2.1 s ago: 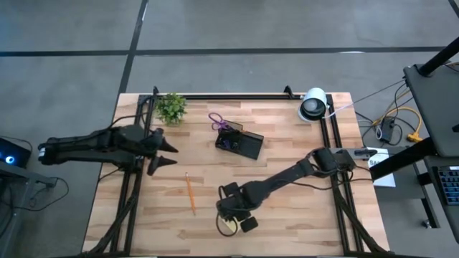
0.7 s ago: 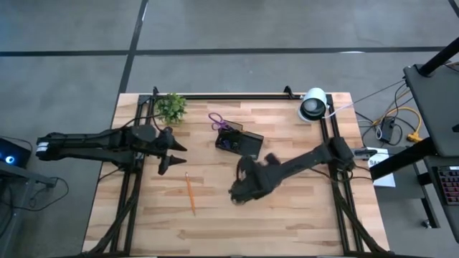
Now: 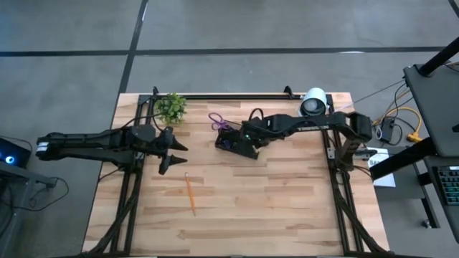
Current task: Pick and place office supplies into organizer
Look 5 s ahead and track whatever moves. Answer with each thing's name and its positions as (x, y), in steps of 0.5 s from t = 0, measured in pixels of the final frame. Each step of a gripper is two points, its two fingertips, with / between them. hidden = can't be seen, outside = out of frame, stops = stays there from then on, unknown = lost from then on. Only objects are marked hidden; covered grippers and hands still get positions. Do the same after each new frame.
orange pencil: (191, 194) (191, 194) (191, 194) (193, 193) (197, 192) (200, 191) (208, 161) (215, 131) hidden hidden hidden
robot's left gripper: (187, 148)/(187, 158) (188, 149)/(187, 159) (191, 160)/(187, 170) (196, 172)/(189, 181) (195, 173)/(190, 178) (191, 177)/(191, 177) (196, 147)/(196, 147) (200, 93)/(200, 93) (211, 102)/(211, 102) (225, 119)/(223, 120) (224, 121)/(222, 128)
robot's right gripper: (256, 142)/(256, 142) (254, 143)/(254, 142) (248, 162)/(249, 153) (255, 189)/(254, 178) (255, 189)/(254, 178) (254, 189)/(254, 178) (253, 187)/(256, 177) stops

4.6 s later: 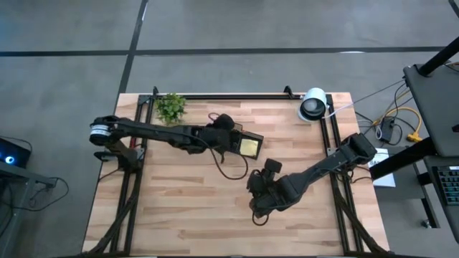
robot's left gripper: (226, 120)/(224, 121) (224, 121)/(221, 130) (219, 137)/(219, 151) (195, 129)/(195, 142) (190, 153)/(182, 165) (183, 154)/(175, 165) (184, 144)/(177, 155) (185, 143)/(180, 153) (181, 139)/(177, 149) (177, 138)/(175, 147) (178, 136)/(177, 145)
robot's right gripper: (253, 184)/(257, 175) (255, 186)/(257, 177) (249, 191)/(251, 183) (227, 170)/(230, 162) (228, 168)/(230, 159) (249, 171)/(249, 164) (273, 163)/(272, 156) (289, 165)/(285, 157) (297, 162)/(293, 155) (299, 164)/(296, 156) (301, 164)/(297, 155)

